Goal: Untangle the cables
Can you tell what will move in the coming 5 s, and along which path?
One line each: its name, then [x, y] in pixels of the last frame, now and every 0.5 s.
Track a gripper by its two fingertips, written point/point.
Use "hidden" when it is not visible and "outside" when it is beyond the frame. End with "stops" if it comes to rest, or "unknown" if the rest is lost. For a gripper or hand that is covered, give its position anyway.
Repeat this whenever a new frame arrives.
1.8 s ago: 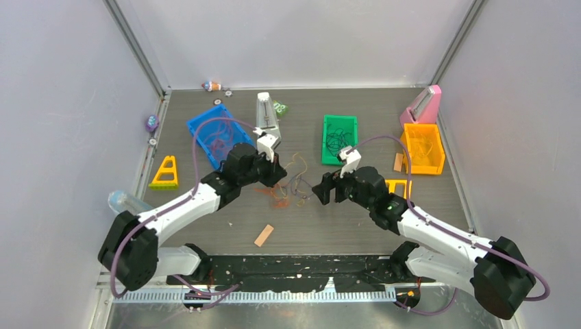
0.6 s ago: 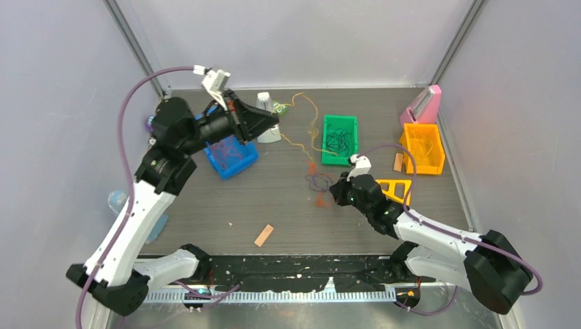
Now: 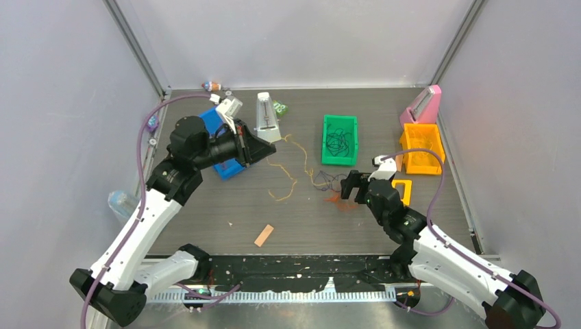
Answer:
yellow cable: [292, 171] [293, 169] [294, 171] [298, 177] [305, 181] [306, 188] [304, 193] [304, 197] [308, 196] [311, 194] [338, 178]
robot's left gripper: [275, 147]/[276, 147] [281, 155]/[282, 155] [286, 150]/[286, 151] [293, 150]/[294, 151] [298, 160]/[299, 161] [300, 164]/[301, 164] [305, 165]/[305, 165] [306, 165]/[306, 166] [313, 167]/[313, 168] [314, 165]/[315, 166] [287, 165]/[306, 181]
robot's right gripper: [342, 182]/[367, 182] [332, 176]/[356, 169] [306, 175]/[324, 160] [314, 162]/[336, 150] [326, 167]/[343, 159] [316, 173]/[325, 162] [308, 180]/[315, 167] [305, 184]/[311, 170] [297, 187]/[309, 172] [301, 181]/[302, 180] [331, 165]/[332, 165]

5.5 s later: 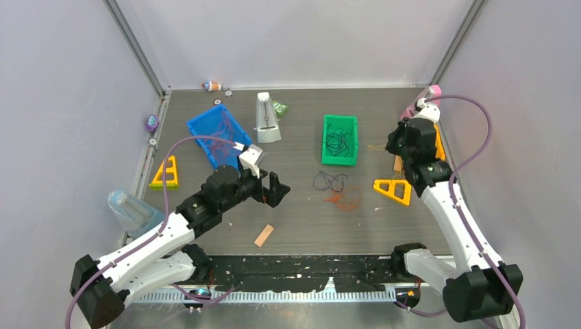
yellow cable: [385, 149] [404, 152] [415, 145] [418, 144] [419, 148] [419, 150] [420, 149] [424, 153] [431, 162] [429, 161] [427, 159]
robot's right gripper: [391, 136]/[392, 137] [441, 113]/[443, 114] [452, 92]/[454, 93] [454, 86]/[455, 87] [431, 135]/[432, 136] [419, 149]/[419, 150] [422, 140]/[432, 150] [433, 126]/[453, 146] [441, 159]/[458, 176] [435, 163]/[453, 175] [424, 163]/[442, 173]

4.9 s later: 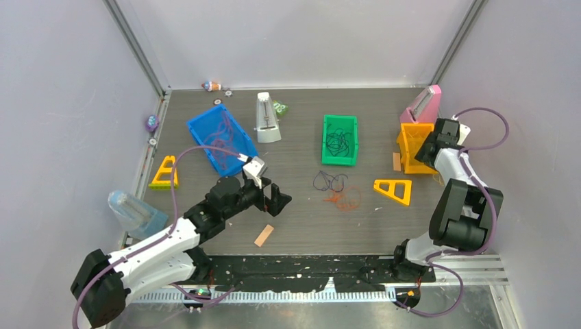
yellow cable: [428, 161] [424, 155] [422, 153] [422, 153] [422, 153] [422, 153] [422, 153] [421, 152] [415, 148] stops
robot's right gripper: [426, 162]/[445, 172] [429, 167]/[431, 168] [426, 147]/[427, 147] [433, 143]/[452, 160] [453, 166]/[459, 188] [452, 166]/[455, 182] [450, 170]/[450, 171] [423, 131]/[424, 132] [409, 143]/[410, 144] [417, 142]/[418, 143] [410, 145]/[418, 149]

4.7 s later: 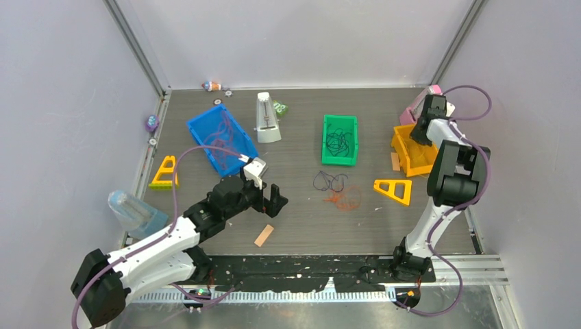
red-orange cable: [342, 201] [342, 201] [342, 201] [342, 201] [340, 202] [333, 203] [327, 202] [325, 207] [328, 208] [331, 210] [334, 215]
robot's left gripper: [266, 185]/[287, 199] [268, 187]/[289, 201] [284, 185]/[304, 197] [303, 181]/[321, 192] [298, 182]/[316, 193] [291, 176]/[311, 187] [293, 176]/[313, 187] [303, 178]/[321, 187] [294, 176]/[312, 180] [295, 173]/[312, 177] [304, 179]/[321, 183]
robot's right gripper: [417, 142]/[418, 142] [412, 137]/[423, 143] [401, 127]/[426, 140] [342, 188]/[366, 190] [331, 209]/[355, 206] [332, 209]/[333, 209] [328, 206]/[330, 205] [326, 208]/[351, 203] [318, 211]/[343, 206] [331, 212]/[332, 212] [333, 223]/[334, 223]

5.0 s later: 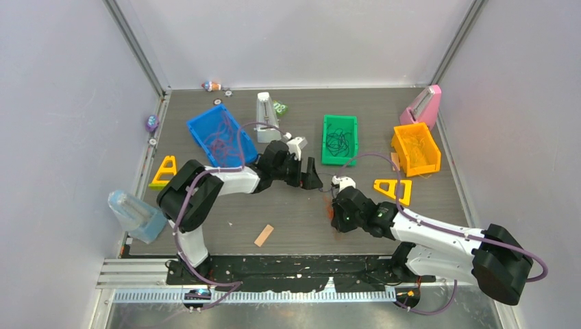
dark purple cable: [329, 185] [330, 186] [334, 189] [333, 190] [331, 189] [329, 190] [319, 186] [276, 167] hidden hidden [290, 142]
red-orange cable: [334, 214] [336, 217] [336, 217] [336, 217] [336, 217] [336, 217] [336, 213] [345, 203] [367, 206] [354, 176] [360, 165]
robot's left gripper: [306, 179]/[323, 184] [313, 176]/[332, 182] [320, 178]/[340, 186] [317, 180]/[335, 187] [322, 178]/[340, 184] [329, 182]/[339, 186] [313, 185]/[314, 185] [242, 152]/[243, 152] [203, 151]/[204, 150] [220, 138]/[221, 138] [279, 134]/[279, 134]
robot's right gripper: [333, 224]/[334, 223] [335, 225]/[336, 225] [335, 226]/[336, 226] [336, 229]/[337, 228] [335, 228]/[336, 228] [334, 229]/[335, 228] [343, 224]/[344, 224] [370, 211]/[371, 212] [373, 203]/[374, 203] [353, 185]/[355, 185] [365, 162]/[366, 161]

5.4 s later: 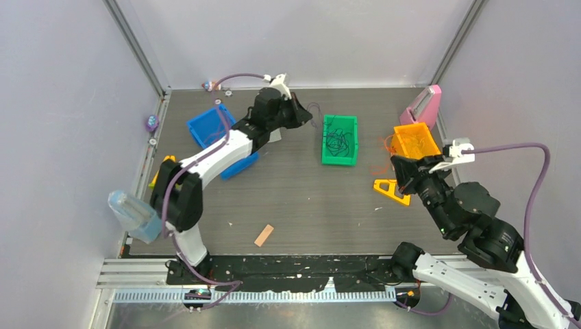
dark purple cable: [314, 115] [337, 139] [334, 144] hidden hidden hidden [334, 144] stops
red-orange cable: [391, 154] [407, 153] [407, 154] [343, 155] [277, 158] [225, 141] stops
robot's left gripper: [311, 115]/[312, 115] [333, 122]/[334, 122] [325, 137]/[339, 141] [280, 116]/[308, 121] [198, 157]/[227, 152] [159, 170]/[192, 160] [168, 173]/[200, 164] [189, 176]/[218, 168] [201, 179]/[227, 173] [195, 173]/[222, 168] [189, 171]/[217, 166]
robot's right gripper: [392, 156]/[393, 155] [406, 158]/[407, 158] [405, 159]/[406, 159] [355, 162]/[356, 162] [275, 147]/[275, 147] [217, 116]/[218, 115] [225, 140]/[245, 124] [325, 118]/[351, 110] [371, 164]/[399, 165] [380, 160]/[407, 163] [381, 155]/[407, 158]

